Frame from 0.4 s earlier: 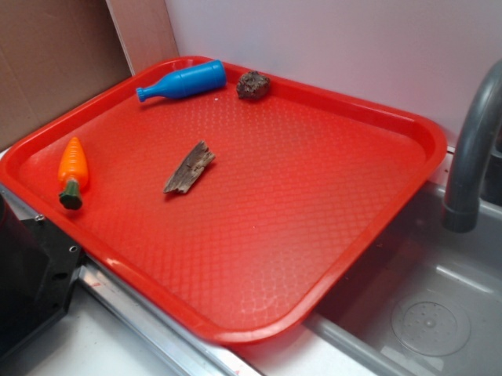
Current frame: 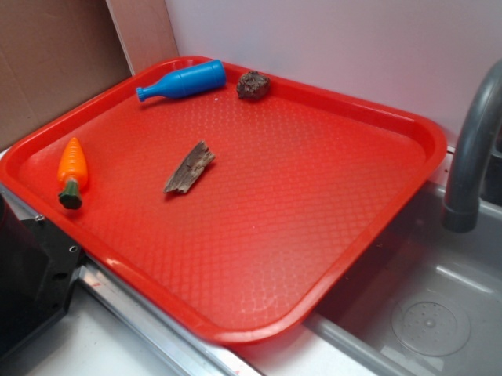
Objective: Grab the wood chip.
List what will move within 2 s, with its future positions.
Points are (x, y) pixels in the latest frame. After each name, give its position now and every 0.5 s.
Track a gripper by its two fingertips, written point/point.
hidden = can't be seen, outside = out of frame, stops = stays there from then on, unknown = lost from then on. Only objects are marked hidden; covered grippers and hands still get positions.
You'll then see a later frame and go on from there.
robot's right gripper: outside (114, 55)/(158, 73) (176, 125)/(218, 146) (186, 158)/(222, 179) (192, 166)/(218, 179)

